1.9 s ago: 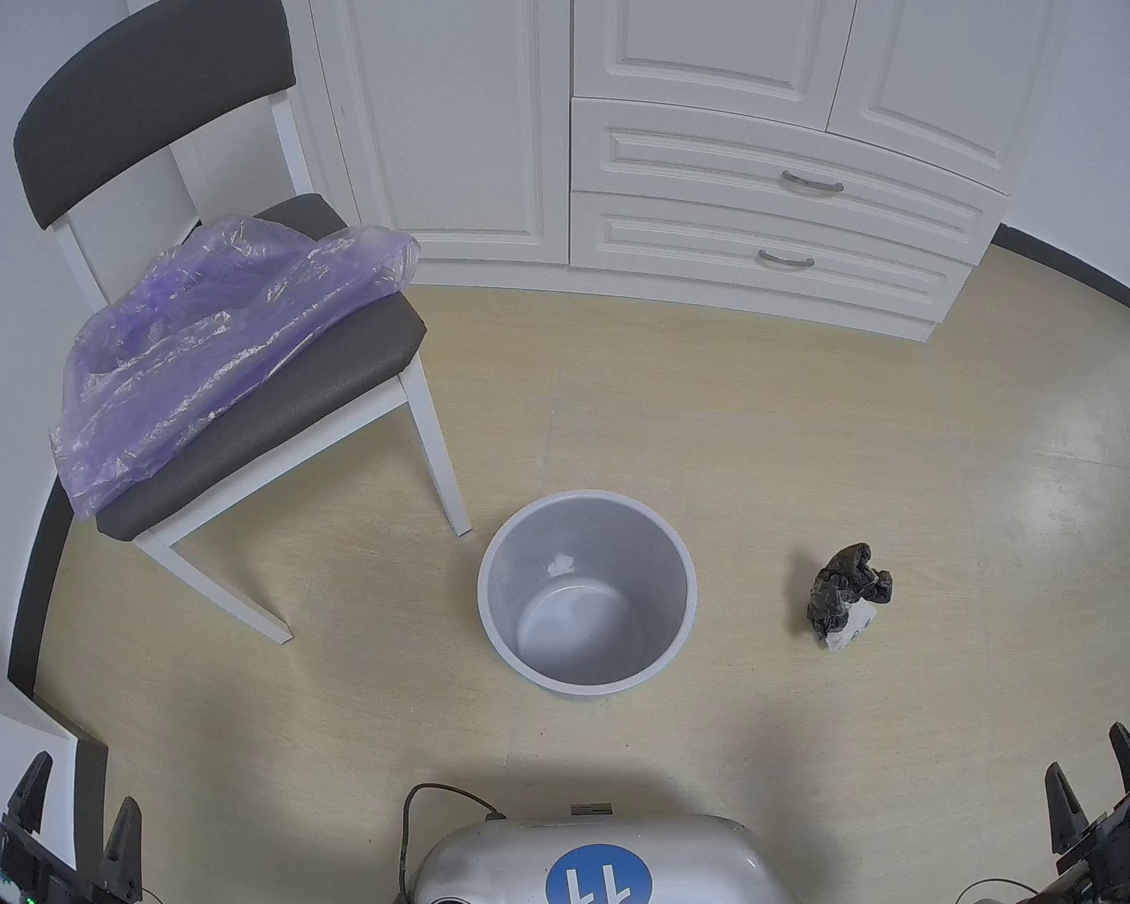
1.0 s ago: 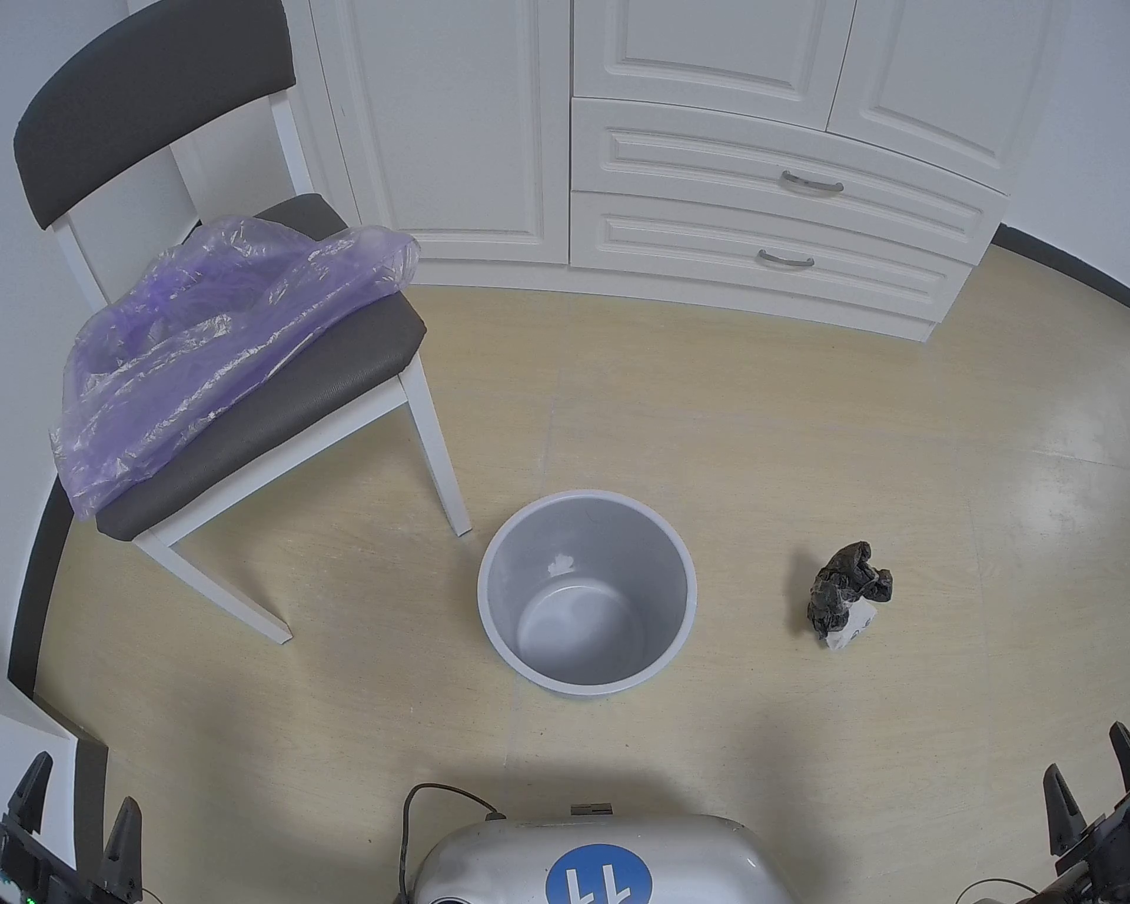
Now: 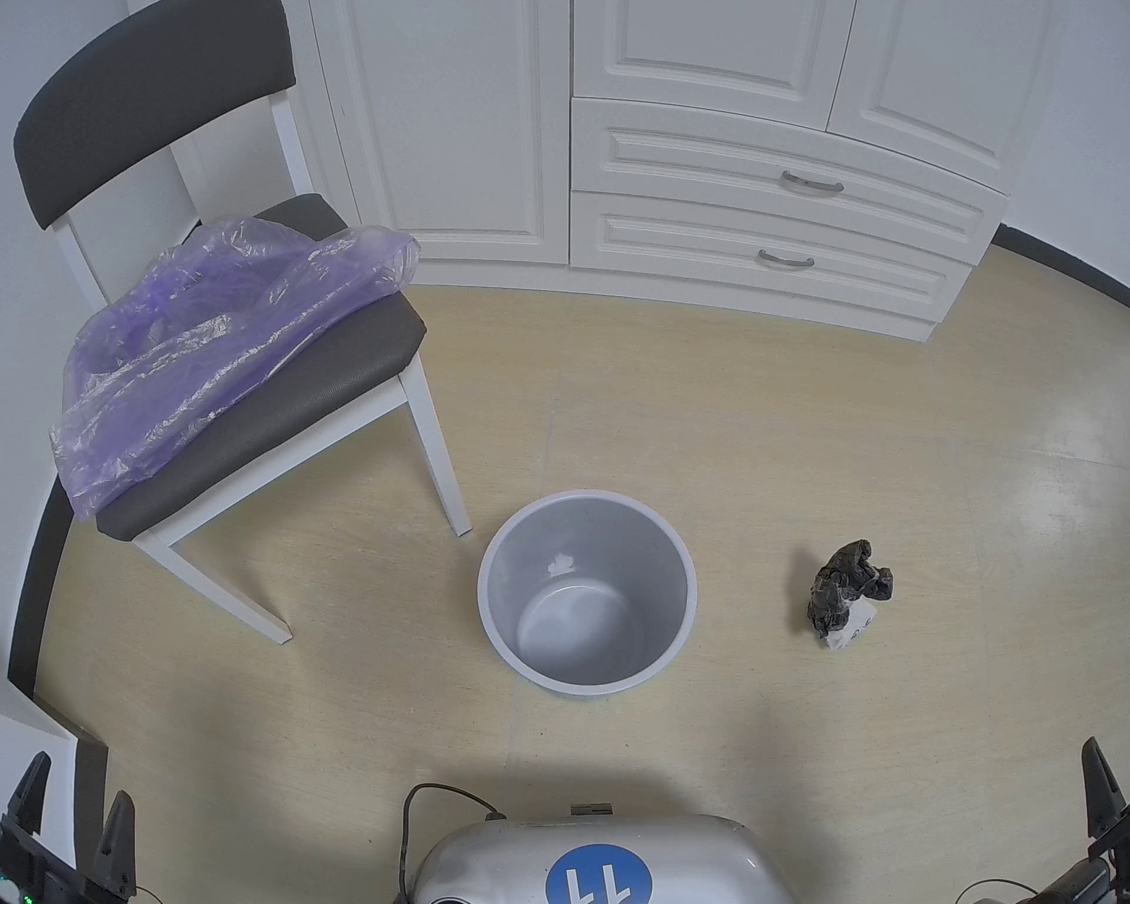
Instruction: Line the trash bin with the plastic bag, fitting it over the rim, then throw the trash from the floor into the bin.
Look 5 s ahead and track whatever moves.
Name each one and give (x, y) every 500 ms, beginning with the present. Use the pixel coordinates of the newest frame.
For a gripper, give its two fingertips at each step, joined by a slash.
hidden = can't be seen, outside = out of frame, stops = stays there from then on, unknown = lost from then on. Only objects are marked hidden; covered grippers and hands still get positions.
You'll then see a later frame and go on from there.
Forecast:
robot's left gripper: (48, 758)/(124, 793) (5, 719)/(74, 759) outside/(43, 680) outside/(59, 620) outside/(49, 558) (4, 489)/(77, 525) (17, 473)/(88, 502) (12, 463)/(83, 482) outside/(72, 446) (13, 485)/(84, 483) (8, 463)/(79, 456)
robot's right gripper: (1092, 741)/outside (1098, 722)/outside (1111, 607)/outside (1090, 415)/outside (1036, 398)/(1092, 433) (1033, 395)/(1090, 430) (1039, 388)/(1095, 425) (1039, 390)/(1094, 426) (1040, 387)/(1095, 425) (1051, 377)/(1103, 416) (1052, 375)/(1104, 415)

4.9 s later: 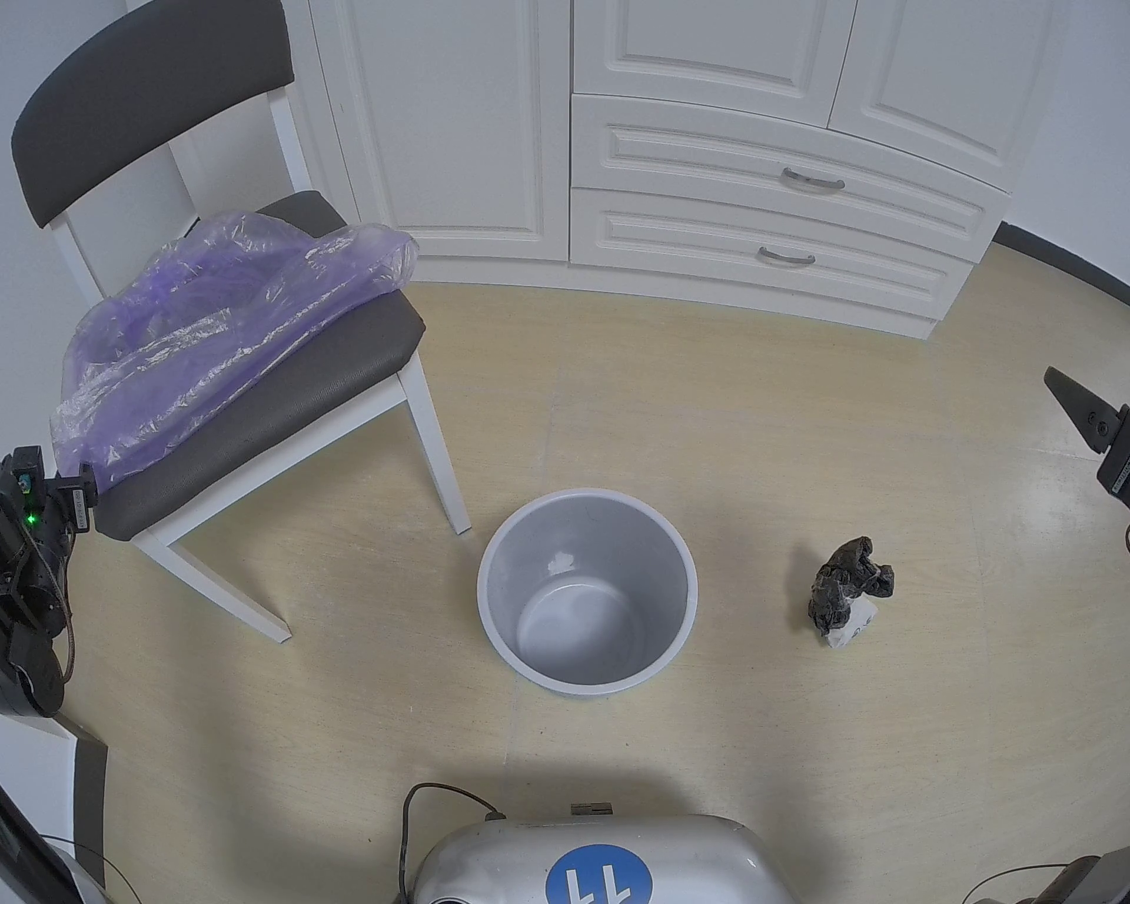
purple plastic bag: (219, 335) (215, 334) (228, 334) (241, 335) (263, 348) (258, 387) (272, 417) (312, 533) (320, 635) (314, 639) (304, 573)
robot's left gripper: (9, 465)/(80, 458) (27, 458)/(56, 455) (41, 449)/(45, 449) (93, 373)/(98, 372) (137, 353)/(143, 353) (96, 355)/(101, 356) (106, 371)/(110, 374) (130, 419)/(134, 424) (141, 425)/(145, 431) (137, 418)/(141, 423) (122, 390)/(126, 394)
robot's right gripper: (1052, 375)/(1103, 415) (1052, 375)/(1104, 415) (1043, 378)/(1095, 416) (989, 344)/(1049, 383) (864, 419)/(952, 427) (749, 521)/(857, 500) (681, 571)/(796, 543) (651, 603)/(767, 574) (621, 733)/(732, 672) (653, 744)/(762, 672) (615, 791)/(720, 718)

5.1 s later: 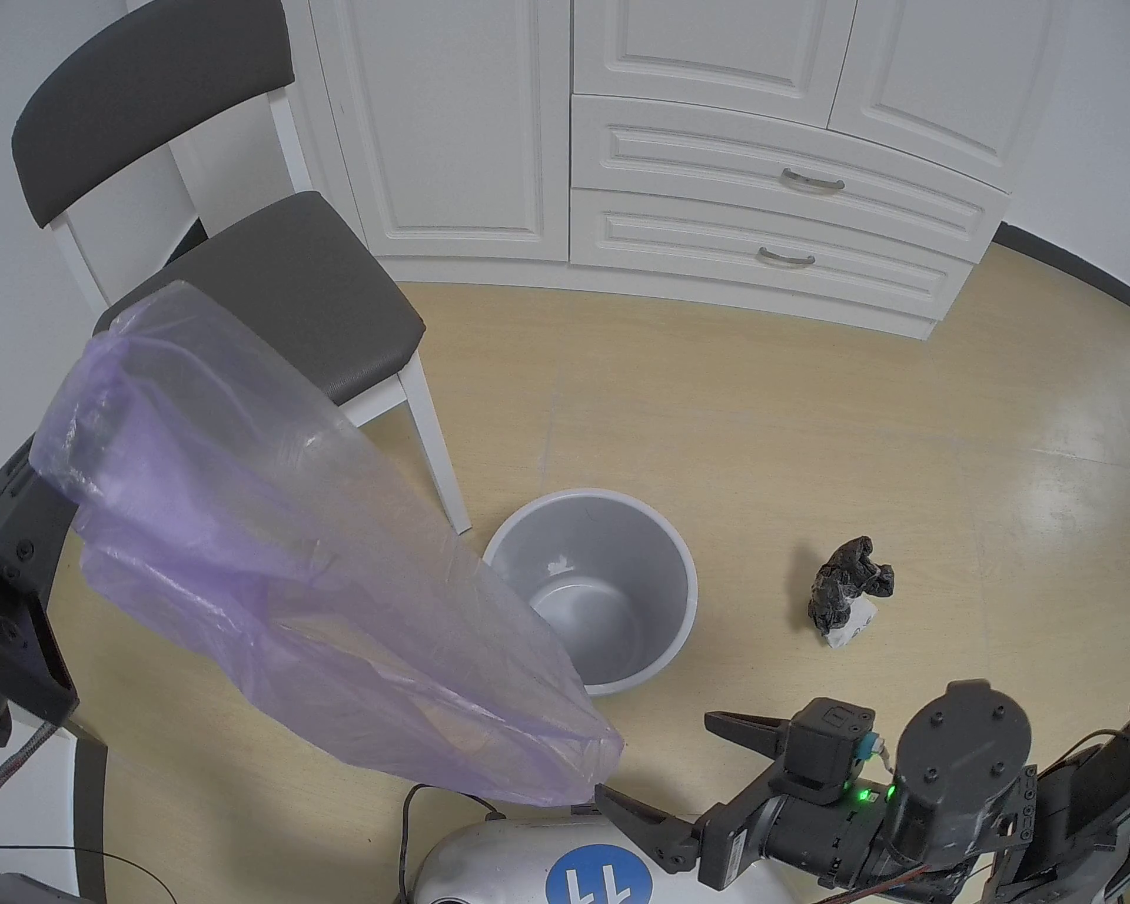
purple plastic bag: (302, 558) (314, 554) (308, 575) (285, 589) (257, 582) (254, 562) (251, 542) (256, 530) (263, 510) (300, 505) (367, 549)
robot's left gripper: (120, 388)/(124, 392) (103, 370)/(106, 374) (90, 348)/(93, 351) (77, 323)/(79, 325) (55, 290)/(57, 291) (36, 255)/(37, 256) (26, 235)/(27, 235) (28, 239)/(29, 239) (30, 243)/(30, 242) (47, 274)/(49, 274) (115, 376)/(119, 378)
robot's right gripper: (604, 790)/(709, 720) (581, 728)/(685, 690) (553, 704)/(655, 680) (557, 805)/(649, 760) (522, 795)/(614, 759) (484, 813)/(573, 778) (470, 817)/(560, 789) (457, 781)/(550, 762) (498, 771)/(522, 765) (550, 728)/(556, 726) (670, 663)/(675, 661)

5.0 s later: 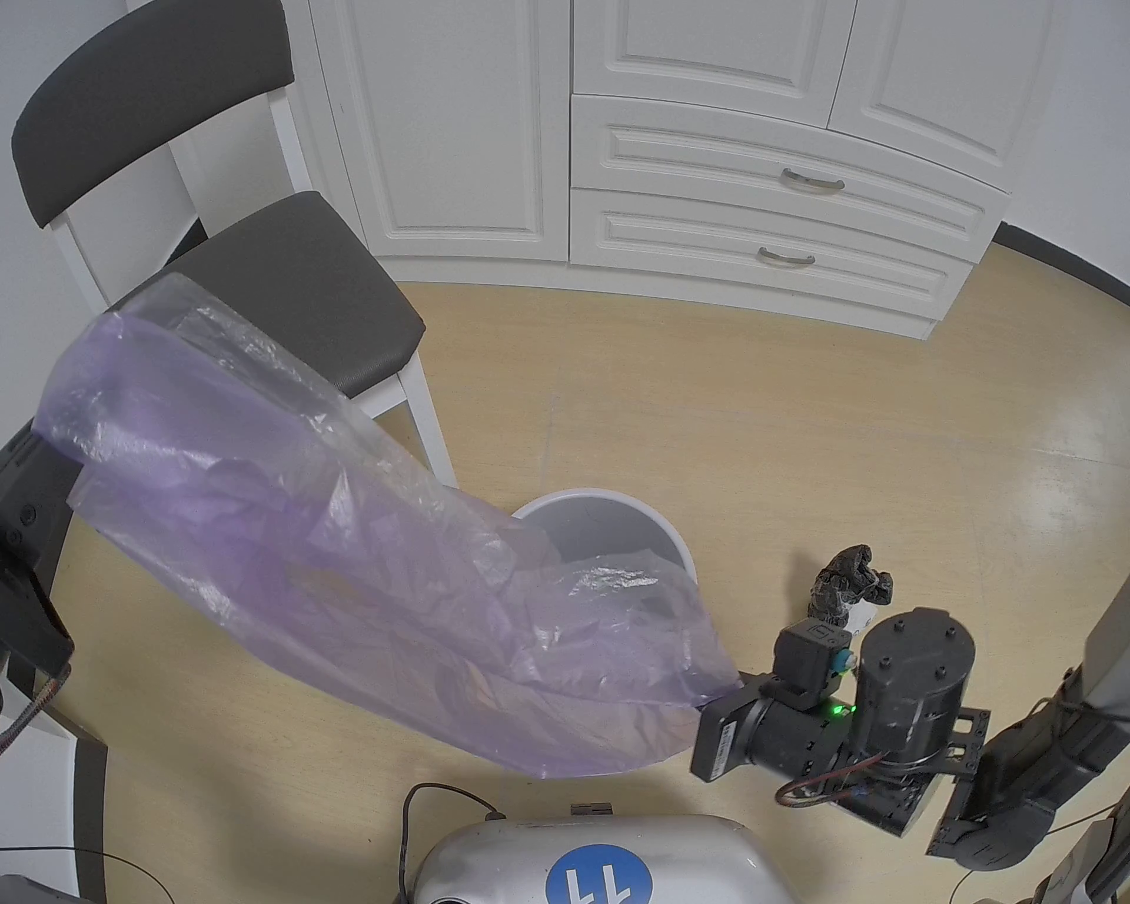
purple plastic bag: (367, 549) (495, 631) (575, 663) (577, 623) (574, 601) (576, 597) (581, 589) (587, 580) (595, 572) (614, 569) (613, 539)
robot's left gripper: (115, 376)/(119, 378) (266, 586)/(272, 593) (285, 584)/(291, 588) (302, 547)/(307, 549) (293, 537)/(298, 538) (282, 526)/(287, 527) (283, 489)/(289, 490) (289, 498)/(294, 499) (310, 474)/(315, 476) (408, 437)/(414, 439) (538, 431)/(545, 433)
robot's right gripper: (670, 663)/(675, 661) (806, 633)/(810, 631) (844, 601)/(848, 598) (847, 625)/(851, 622) (849, 650)/(854, 647) (861, 641)/(865, 638) (866, 607)/(871, 604) (887, 612)/(891, 609) (889, 610)/(894, 607) (846, 570)/(851, 567) (708, 538)/(713, 535)

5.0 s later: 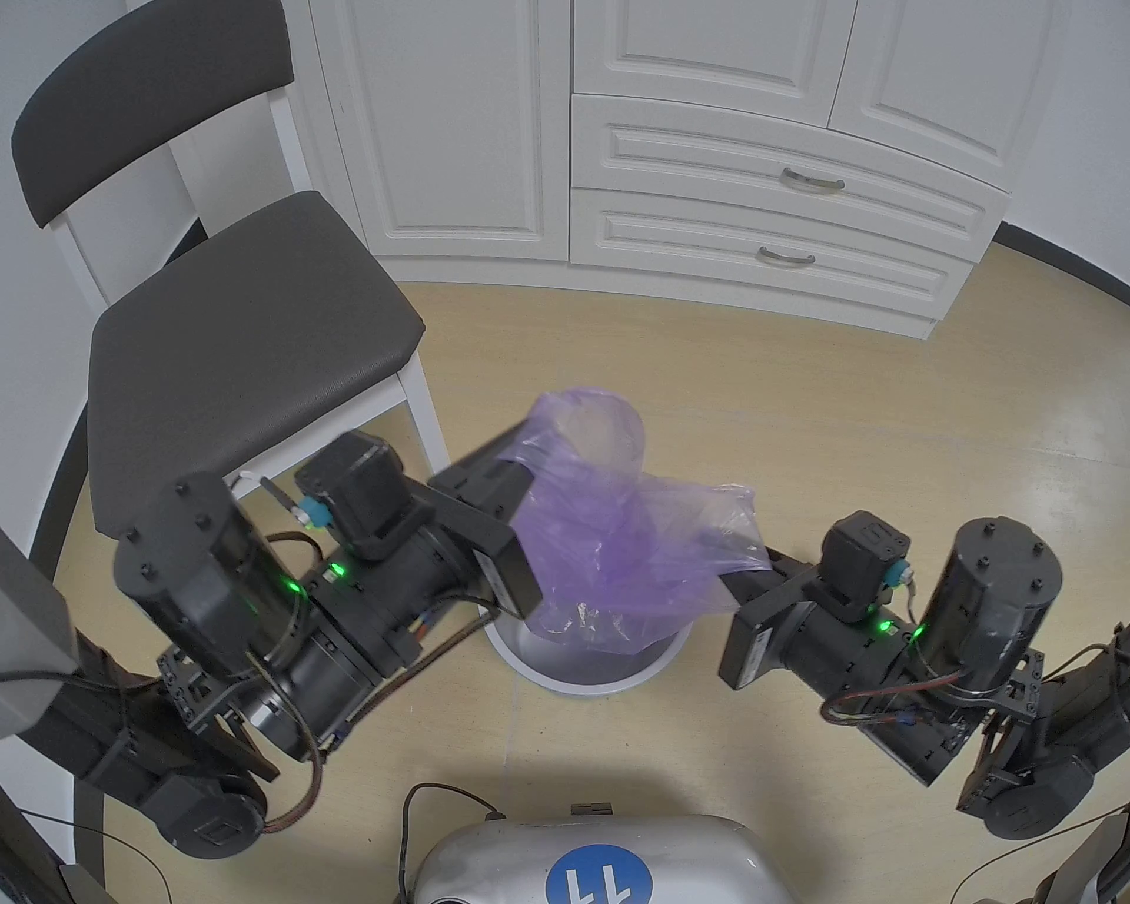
purple plastic bag: (613, 539) (604, 574) (609, 577) (600, 582) (590, 585) (593, 590) (592, 600) (592, 610) (594, 612) (598, 617) (601, 627)
robot's left gripper: (538, 431)/(545, 433) (564, 475)/(571, 477) (573, 482)/(580, 483) (561, 498)/(567, 499) (537, 495)/(542, 495) (541, 522)/(546, 522) (483, 540)/(487, 541) (409, 577)/(414, 579) (397, 579)/(401, 581) (395, 586)/(399, 588) (386, 601)/(390, 604)
robot's right gripper: (708, 538)/(713, 535) (667, 553)/(672, 551) (685, 548)/(690, 546) (669, 556)/(674, 554) (631, 548)/(636, 547) (661, 556)/(665, 555) (718, 575)/(722, 574) (767, 596)/(771, 595) (795, 612)/(799, 610) (804, 636)/(807, 634) (816, 649)/(819, 646)

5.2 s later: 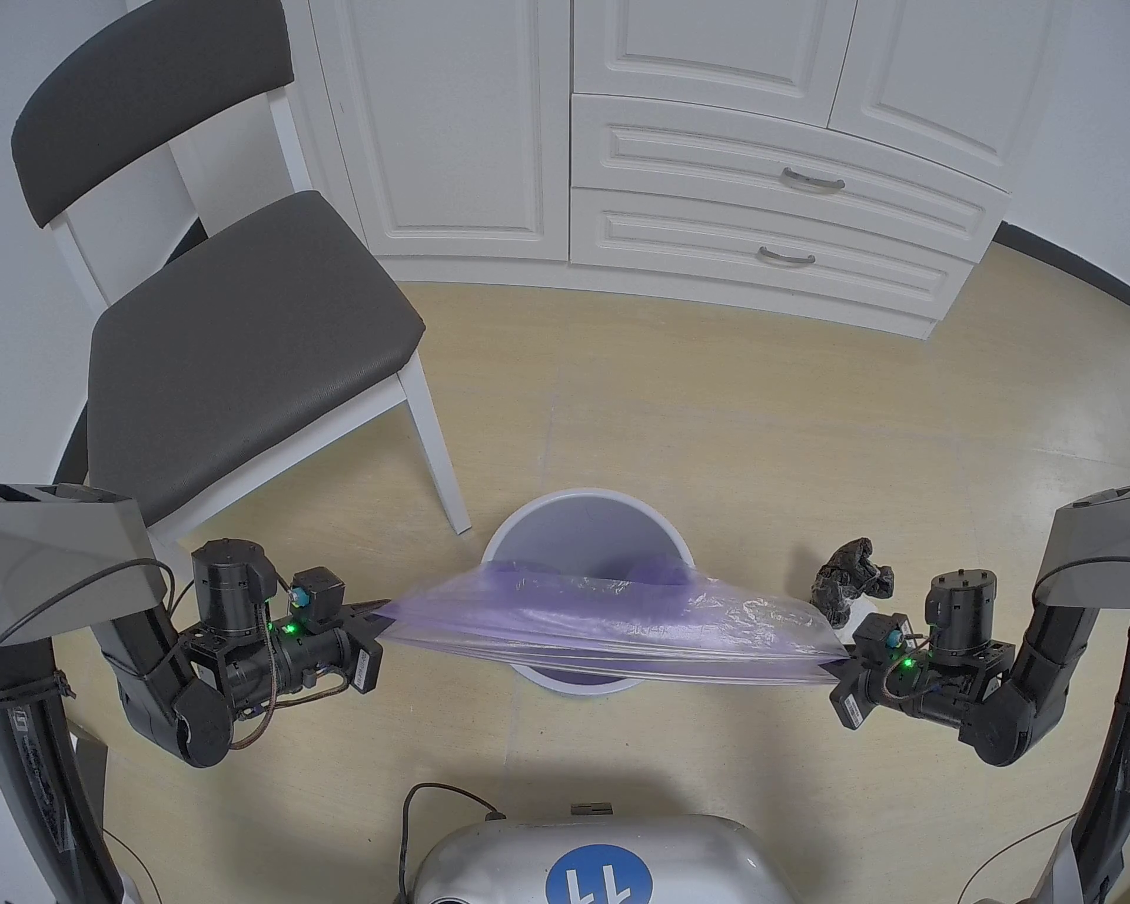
purple plastic bag: (602, 630) (604, 638) (607, 646) (607, 644) (606, 639) (608, 645) (610, 649) (612, 642) (602, 647) (590, 652) (586, 648)
robot's left gripper: (386, 606)/(390, 609) (379, 622)/(383, 626) (384, 661)/(388, 665) (392, 637)/(396, 640) (411, 635)/(414, 638) (406, 633)/(410, 636) (404, 629)/(408, 632) (402, 631)/(406, 634) (393, 632)/(397, 634) (396, 624)/(400, 627) (400, 605)/(405, 608)
robot's right gripper: (824, 657)/(826, 653) (835, 668)/(837, 664) (831, 692)/(833, 688) (817, 676)/(820, 672) (803, 664)/(806, 661) (785, 693)/(828, 644) (784, 701)/(831, 626) (825, 674)/(855, 603) (834, 665)/(865, 598) (813, 641)/(865, 579) (704, 656)/(785, 587)

